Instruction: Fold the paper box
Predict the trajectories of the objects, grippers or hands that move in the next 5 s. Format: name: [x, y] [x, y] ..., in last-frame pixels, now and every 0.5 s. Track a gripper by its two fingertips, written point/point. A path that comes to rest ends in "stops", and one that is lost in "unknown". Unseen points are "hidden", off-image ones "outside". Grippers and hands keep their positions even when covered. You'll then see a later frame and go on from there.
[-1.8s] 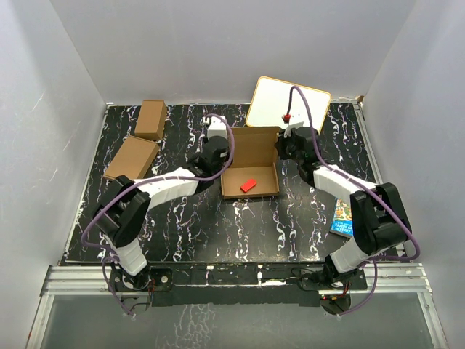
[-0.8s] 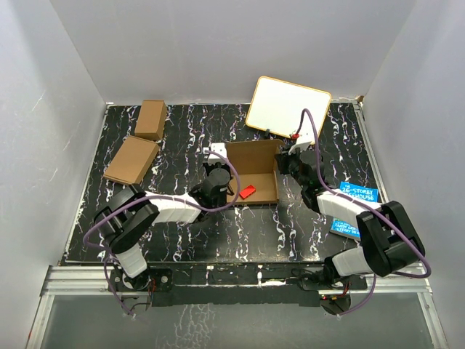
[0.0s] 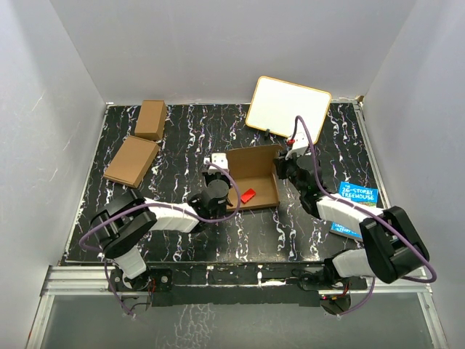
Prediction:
brown cardboard box: [252, 177] [248, 159] [246, 158] [246, 160] [246, 162] [246, 166] [246, 169] [246, 171] [245, 173] stops
small red block: [248, 196] [242, 177] [240, 173] [240, 173] [241, 173] [242, 174] [242, 175] [241, 177] stops
robot's left gripper: [221, 164]/[222, 164] [217, 142]/[218, 142] [217, 142]/[218, 142] [217, 147]/[218, 147] [217, 149]/[218, 149] [218, 154]/[219, 154] [220, 160]/[222, 160] [214, 165]/[227, 167] [215, 175]/[234, 185] [213, 139]/[228, 142] [227, 164]/[235, 163]
robot's right gripper: [274, 159]/[275, 159] [269, 143]/[271, 142] [268, 143]/[270, 143] [268, 146]/[270, 145] [268, 149]/[270, 149] [269, 154]/[271, 154] [271, 159]/[273, 158] stops

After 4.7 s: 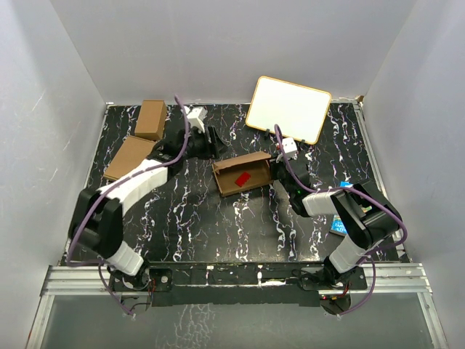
robot's left gripper: [219, 149]/[229, 149] [229, 163]/[236, 162] [229, 169]/[235, 168] [228, 172]/[235, 171] [228, 173]/[234, 172] [228, 172]/[234, 172] [215, 162]/[227, 163] [199, 177]/[216, 175] [203, 196]/[216, 190] [206, 198]/[219, 189] [208, 194]/[222, 185]
robot's right gripper: [270, 159]/[271, 159] [267, 162]/[271, 161] [267, 166]/[280, 160] [287, 168]/[300, 158] [258, 164]/[260, 161] [258, 171]/[261, 168] [265, 159]/[270, 152] [269, 153]/[281, 139] [266, 167]/[277, 161] [266, 156]/[273, 153] [265, 159]/[269, 158]

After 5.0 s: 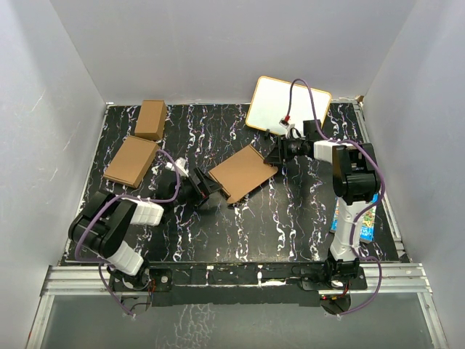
brown cardboard box: [242, 173] [243, 173] [250, 175] [251, 175] [251, 174] [251, 174] [249, 173] [242, 172] [236, 169] stops
robot's left gripper: [209, 194]/[222, 185] [210, 191]/[223, 182] [214, 185]/[225, 175] [221, 183]/[230, 172] [223, 183]/[231, 172] [227, 181]/[232, 174] [228, 178]/[231, 173] [220, 174]/[222, 169] [215, 172]/[218, 165] stops
robot's right gripper: [264, 161]/[268, 160] [267, 166]/[268, 166] [273, 165]/[274, 165] [274, 165]/[275, 165] [275, 165]/[276, 165] [275, 165]/[276, 165] [275, 166]/[280, 167] [279, 155]/[290, 144] [253, 190]/[254, 164] [239, 188]/[241, 167] [237, 179]/[238, 170]

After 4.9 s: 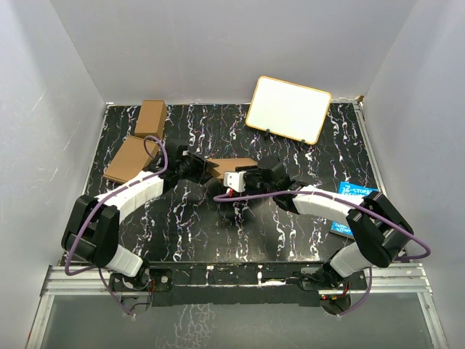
brown cardboard box: [233, 169] [233, 168] [253, 147] [253, 158] [250, 177] [250, 189] stops
robot's left gripper: [215, 172]/[217, 165] [212, 175]/[217, 154] [194, 160]/[204, 145] [202, 172]/[215, 166] [204, 189]/[219, 181] [215, 196]/[230, 189] [222, 193]/[235, 188] [226, 191]/[237, 188] [228, 190]/[238, 187] stops
robot's right gripper: [238, 180]/[238, 170] [237, 176]/[239, 168] [252, 151]/[256, 144] [252, 166]/[254, 167] [249, 179]/[253, 182] [252, 183]/[262, 183] [255, 183]/[268, 181] [253, 187]/[261, 184] [257, 185]/[268, 182] [279, 176]/[280, 176] [270, 190]/[271, 189]

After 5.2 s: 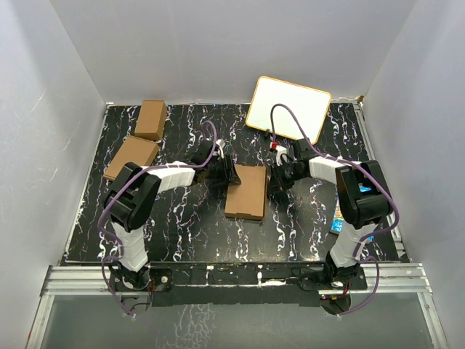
robot's left gripper: [230, 185]/[240, 182] [228, 179]/[240, 176] [209, 158]/[224, 156] [196, 176]/[215, 174] [200, 183]/[216, 182] [202, 183]/[218, 181] [202, 183]/[218, 181] [207, 192]/[220, 188] [211, 193]/[224, 189] [216, 193]/[231, 190] [217, 191]/[231, 189]
robot's right gripper: [266, 193]/[267, 193] [267, 193]/[268, 192] [275, 180]/[278, 177] [276, 181]/[280, 175] [277, 211]/[275, 188] [275, 230]/[269, 206] [270, 230]/[265, 214] [261, 233]/[256, 223] [256, 227]/[253, 219] stops

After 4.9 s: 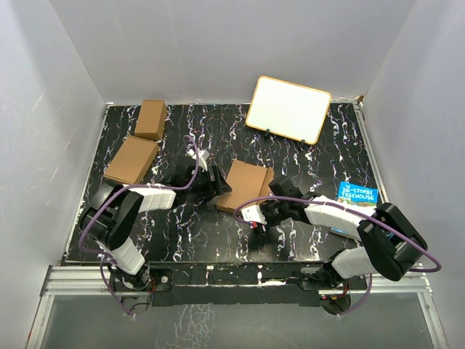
brown cardboard box: [245, 190] [245, 190] [245, 188] [244, 186] [243, 185] [242, 183] [242, 182] stops
robot's right gripper: [255, 225]/[254, 221] [255, 223]/[255, 222] [258, 221]/[257, 220] [257, 216]/[257, 215] [257, 214]/[257, 213] [256, 211]/[256, 209] [255, 208]/[255, 207] [255, 207]/[255, 206] [255, 206]/[255, 205] [255, 205]/[256, 203] [263, 200]/[264, 198]

